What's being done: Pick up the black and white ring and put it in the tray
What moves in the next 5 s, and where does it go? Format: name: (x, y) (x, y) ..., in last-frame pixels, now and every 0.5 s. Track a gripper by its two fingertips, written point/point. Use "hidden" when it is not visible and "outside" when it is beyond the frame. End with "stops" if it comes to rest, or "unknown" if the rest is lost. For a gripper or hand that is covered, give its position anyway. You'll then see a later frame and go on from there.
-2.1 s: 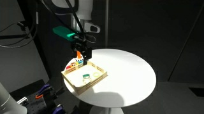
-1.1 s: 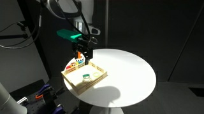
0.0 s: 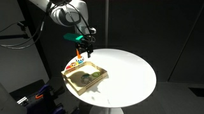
gripper: (89, 58)/(80, 55) (88, 58)/(80, 55) (84, 60)/(75, 57) (81, 61)/(72, 59) (80, 62)/(72, 60) (80, 62)/(72, 60) (79, 62)/(71, 60) (78, 62)/(70, 61) stops

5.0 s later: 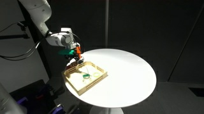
black and white ring: (74, 64) (74, 64) (74, 64) (74, 64) (75, 64) (75, 65) (74, 66) (74, 67) (73, 73) (74, 76) (74, 77)
gripper: (78, 63)/(70, 63) (78, 64)/(70, 63) (77, 64)/(72, 64) (78, 64)/(73, 64) (79, 66)/(74, 65) (78, 69)/(72, 67) (78, 69)/(72, 68) (77, 69)/(72, 68) (76, 73)/(71, 71) (76, 73)/(68, 70) (73, 69)/(66, 65)

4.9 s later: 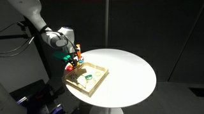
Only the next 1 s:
gripper: (73, 69)/(66, 66) (72, 63)/(64, 60) (71, 58)/(62, 55)

